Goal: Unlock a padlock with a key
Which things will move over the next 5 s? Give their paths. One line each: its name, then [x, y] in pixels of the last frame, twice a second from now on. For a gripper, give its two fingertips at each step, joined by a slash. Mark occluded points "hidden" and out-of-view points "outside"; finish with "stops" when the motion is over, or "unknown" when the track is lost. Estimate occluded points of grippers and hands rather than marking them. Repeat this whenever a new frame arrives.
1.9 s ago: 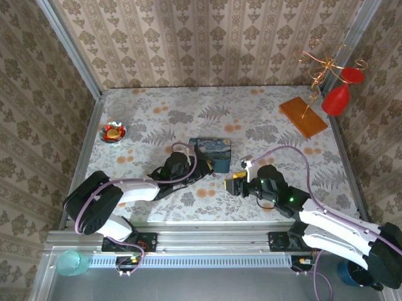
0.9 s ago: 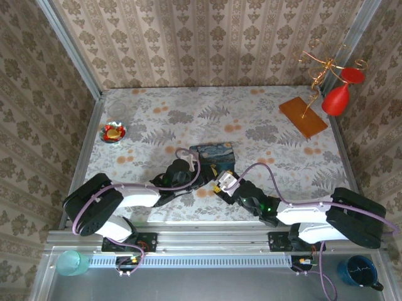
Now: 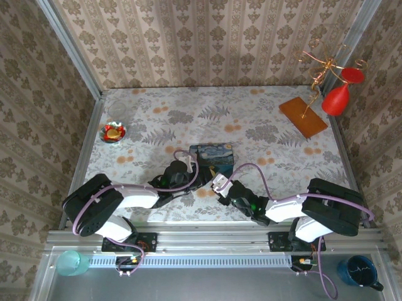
robot's left gripper: [214, 173]/[215, 173] [212, 174]/[213, 173] [210, 174]/[211, 174] [201, 172]/[202, 171] [205, 178]/[207, 178] [201, 176]/[208, 177] [178, 159]/[191, 159] [184, 157]/[196, 158] [186, 157]/[198, 158] stops
robot's right gripper: [215, 182]/[219, 178] [215, 181]/[216, 180] [212, 183]/[213, 182] [214, 179]/[223, 173] [221, 177]/[231, 173] [220, 181]/[230, 178] [201, 188]/[213, 184] [211, 174]/[224, 175] [212, 180]/[221, 181] [208, 177]/[215, 178] [207, 175]/[213, 176]

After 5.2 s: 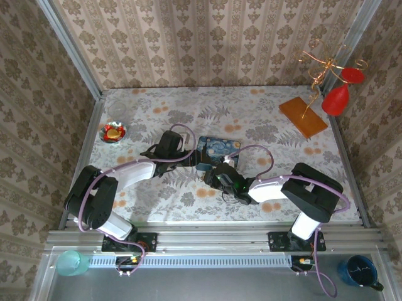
blue Starry Night tin box: [217, 156] [218, 155] [219, 155] [220, 154] [221, 153] [224, 152] [225, 152] [227, 153] [229, 152] stops
small black padlock with key: [207, 176] [205, 176] [209, 175] [213, 175] [217, 174] [225, 170] [226, 170] [229, 171] [231, 171] [233, 170] [235, 170]
robot's left gripper: [187, 155]/[199, 155] [188, 155]/[199, 155] [188, 156]/[200, 155] [189, 156]/[201, 155] [191, 157]/[203, 157] [195, 158]/[207, 157] [195, 157]/[207, 156] [195, 156]/[207, 155] [200, 158]/[212, 158] [201, 156]/[214, 156] [201, 155]/[214, 156]
robot's right gripper: [207, 174]/[214, 176] [207, 171]/[212, 173] [212, 172]/[214, 173] [218, 173]/[219, 173] [223, 172]/[223, 172] [230, 169]/[230, 169] [230, 169]/[231, 169] [233, 170]/[234, 170] [235, 170]/[235, 170] [237, 168]/[237, 169] [240, 170]/[240, 170]

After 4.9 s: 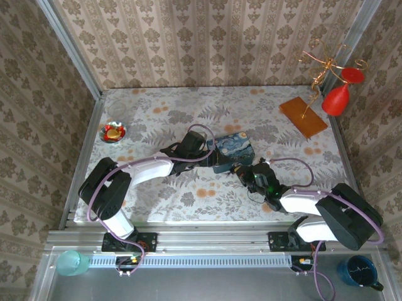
small black padlock with key: [234, 170] [241, 172] [234, 174] [224, 175] [223, 184] [222, 193] [223, 197] [225, 198] stops
robot's left gripper: [201, 155]/[214, 156] [199, 158]/[212, 158] [204, 151]/[219, 154] [186, 153]/[201, 155] [154, 160]/[170, 160] [147, 166]/[164, 166] [147, 166]/[165, 167] [138, 160]/[161, 159] [125, 143]/[148, 143] [115, 143]/[138, 141] [114, 144]/[136, 141]
robot's right gripper: [239, 169]/[239, 169] [245, 172]/[245, 173] [238, 171]/[238, 172] [226, 173]/[227, 173] [224, 186]/[225, 186] [222, 194]/[223, 194] [225, 194]/[236, 195] [241, 172]/[259, 174] [270, 151]/[296, 152] [282, 152]/[306, 154] [272, 140]/[295, 139]

